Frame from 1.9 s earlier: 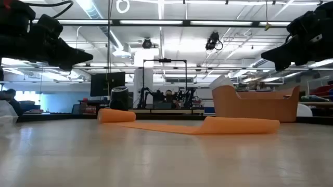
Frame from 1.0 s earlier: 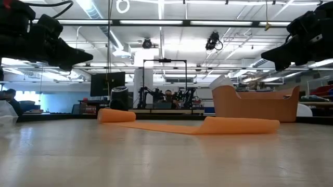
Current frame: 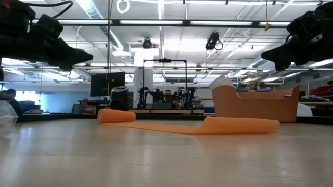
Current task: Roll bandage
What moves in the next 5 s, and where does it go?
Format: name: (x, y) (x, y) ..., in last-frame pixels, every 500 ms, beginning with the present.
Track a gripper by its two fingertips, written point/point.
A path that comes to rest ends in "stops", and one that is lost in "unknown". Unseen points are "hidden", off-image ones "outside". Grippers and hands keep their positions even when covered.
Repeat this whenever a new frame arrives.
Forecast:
orange bandage roll: (188, 126) (188, 126) (188, 126) (188, 126) (188, 126) (188, 126) (187, 126) (187, 126) (189, 126) (203, 117) (229, 114)
robot's right gripper: (261, 56)/(261, 57) (261, 56)/(261, 57) (260, 57)/(260, 58) (261, 31)/(261, 31) (254, 39)/(253, 40) (238, 71)/(237, 74) (226, 104)/(226, 106) (229, 128)/(228, 128) (230, 123)/(230, 123) (230, 83)/(229, 83) (285, 77)/(284, 77)

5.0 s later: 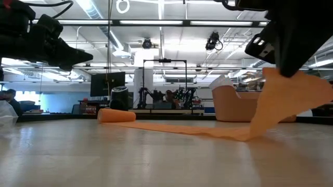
orange bandage roll: (229, 114) (219, 128) (216, 131) (217, 133) (219, 135) stops
robot's left gripper: (92, 58)/(92, 58) (92, 58)/(92, 58) (92, 58)/(92, 58) (92, 57)/(92, 57) (93, 56)/(92, 55) (93, 54)/(93, 54) (93, 45)/(93, 45) (94, 58)/(92, 56) (89, 104)/(88, 105) (95, 111)/(95, 112) (101, 115)/(101, 117)
robot's right gripper: (285, 77)/(284, 77) outside (331, 102)/(316, 107) outside outside outside outside (263, 81)/(248, 96) (199, 40)/(193, 50) (193, 43)/(188, 51) (193, 44)/(187, 51)

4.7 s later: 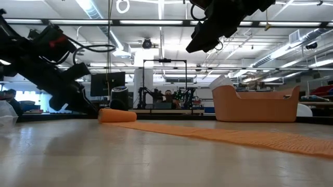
orange bandage roll: (219, 135) (220, 134) (221, 134) (221, 132) (221, 129) (213, 110) (200, 81) (186, 59) (166, 60) (163, 52) (161, 50)
robot's left gripper: (98, 113)/(98, 115) (104, 114)/(105, 117) (110, 116)/(111, 116) (126, 93)/(126, 93) (141, 83)/(142, 83) (142, 87)/(142, 87) (136, 96)/(136, 96) (135, 101)/(135, 101) (141, 95)/(141, 96) (143, 84)/(142, 85) (136, 85)/(135, 86)
robot's right gripper: (193, 44)/(187, 51) (193, 44)/(188, 51) (193, 44)/(188, 50) (266, 45)/(253, 52) outside outside (319, 37)/(318, 37) outside outside outside outside

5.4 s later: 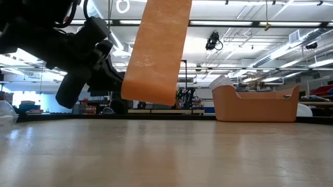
orange bandage roll: (157, 54) (155, 35) hidden (146, 6) (144, 27) (137, 63) (146, 64) (155, 64) (163, 63) stops
robot's left gripper: (131, 89)/(131, 90) (130, 56)/(129, 57) outside outside outside outside outside outside outside stops
robot's right gripper: outside outside outside (172, 1)/(172, 1) (169, 54)/(169, 54) (176, 51)/(176, 53) (193, 59)/(190, 65) (191, 85)/(187, 89) (192, 92)/(184, 102) (212, 91)/(202, 102) (189, 104)/(183, 112)

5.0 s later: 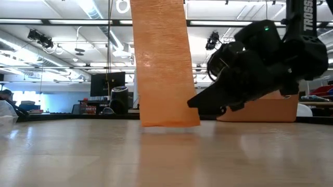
orange bandage roll: (164, 63) (166, 48) (166, 27) (156, 14) (152, 27) (160, 33) (169, 40) (173, 44) (181, 42) (193, 20) (177, 2)
robot's left gripper: outside outside outside (121, 15)/(121, 16) (120, 43)/(120, 43) (134, 52)/(134, 53) (147, 59)/(147, 59) (149, 71)/(149, 72) (156, 71)/(156, 71) (166, 31)/(166, 31) outside
robot's right gripper: (189, 104)/(183, 112) (179, 115)/(179, 115) (212, 35)/(212, 35) outside outside outside outside outside outside outside (169, 2)/(169, 2)

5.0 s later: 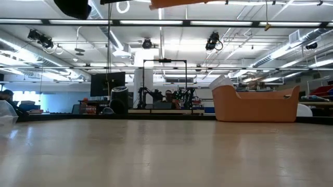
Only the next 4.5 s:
orange bandage roll: (177, 2) (197, 23) (217, 43) (231, 56) (223, 40) (214, 23) (204, 29) (200, 26) (206, 25) (209, 13)
robot's right gripper: (169, 2)/(169, 2) (173, 16)/(176, 18) (187, 23)/(190, 27) (217, 40)/(214, 50) outside/(230, 13) outside/(227, 3) outside/(204, 28) (193, 51)/(192, 58) (204, 53)/(204, 54) (236, 28)/(236, 28)

